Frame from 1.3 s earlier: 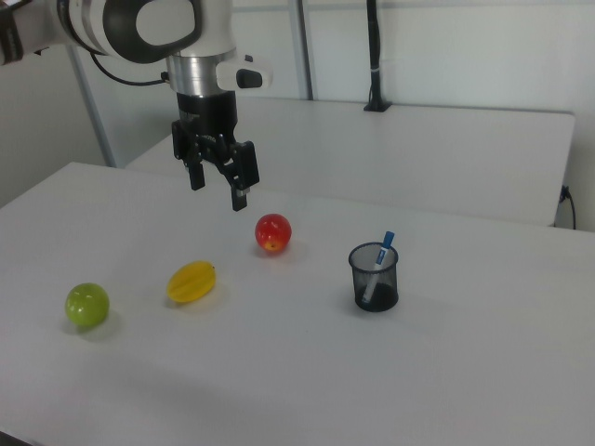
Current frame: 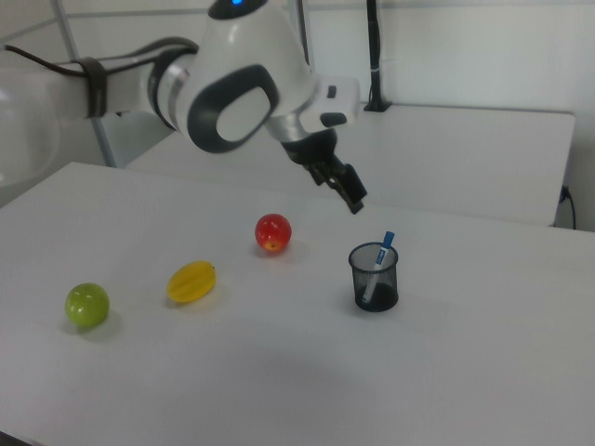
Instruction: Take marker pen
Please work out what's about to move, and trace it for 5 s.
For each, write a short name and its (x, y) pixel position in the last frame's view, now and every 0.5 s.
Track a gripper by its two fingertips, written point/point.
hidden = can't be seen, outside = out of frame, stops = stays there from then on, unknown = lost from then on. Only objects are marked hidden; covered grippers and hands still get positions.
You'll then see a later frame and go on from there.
blue and white marker pen: (378, 268) (378, 268) (378, 268) (379, 265) (382, 259) (384, 253) (389, 218) (324, 211) (246, 237) (187, 272) (175, 285)
gripper: (356, 209)/(324, 183) (406, 230)/(374, 206) (425, 242)/(392, 220) (418, 252)/(386, 233) (407, 246)/(391, 237) (406, 231)/(400, 228) (425, 184)/(419, 180) (359, 176)/(353, 173) (267, 210)/(261, 207) (210, 250)/(204, 248) (184, 279)/(177, 277)

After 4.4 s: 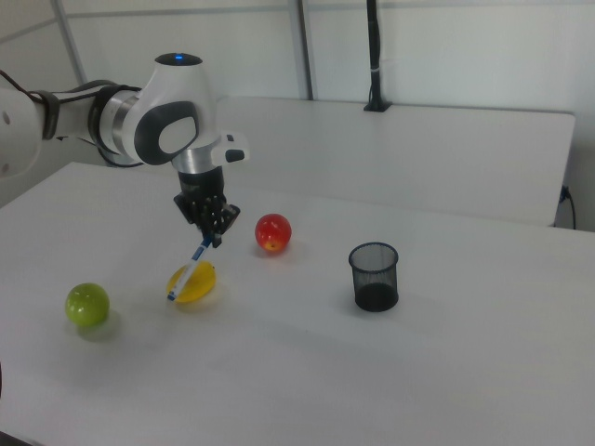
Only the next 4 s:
blue and white marker pen: (189, 270) (177, 283) (165, 296) (150, 298) (133, 288) (131, 302) (138, 310) stops
gripper: (217, 245)/(211, 243) (185, 275)/(178, 274) (186, 284)/(179, 282) (178, 281)/(171, 279) (158, 268)/(152, 266) (158, 283)/(152, 281) (166, 285)/(150, 280) (180, 246)/(147, 235) (191, 210)/(156, 196)

